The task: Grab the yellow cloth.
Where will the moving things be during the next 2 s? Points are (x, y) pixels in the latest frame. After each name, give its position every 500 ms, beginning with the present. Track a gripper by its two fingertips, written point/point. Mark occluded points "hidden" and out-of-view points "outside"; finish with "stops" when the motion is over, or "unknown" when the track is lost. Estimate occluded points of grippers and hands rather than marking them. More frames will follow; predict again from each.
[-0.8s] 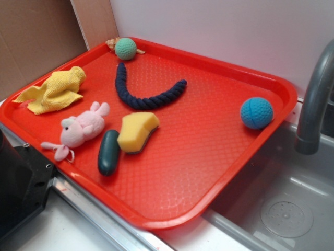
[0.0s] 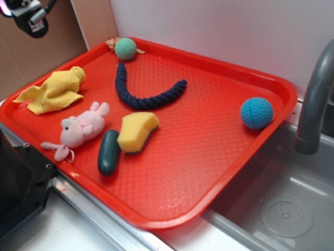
yellow cloth: (54, 92) (54, 92) (53, 93) (55, 93) (52, 77)
robot's right gripper: (12, 16)/(39, 31) (27, 49)/(49, 62) (49, 75)/(67, 90) (56, 94)/(69, 105) (56, 84)/(63, 89)

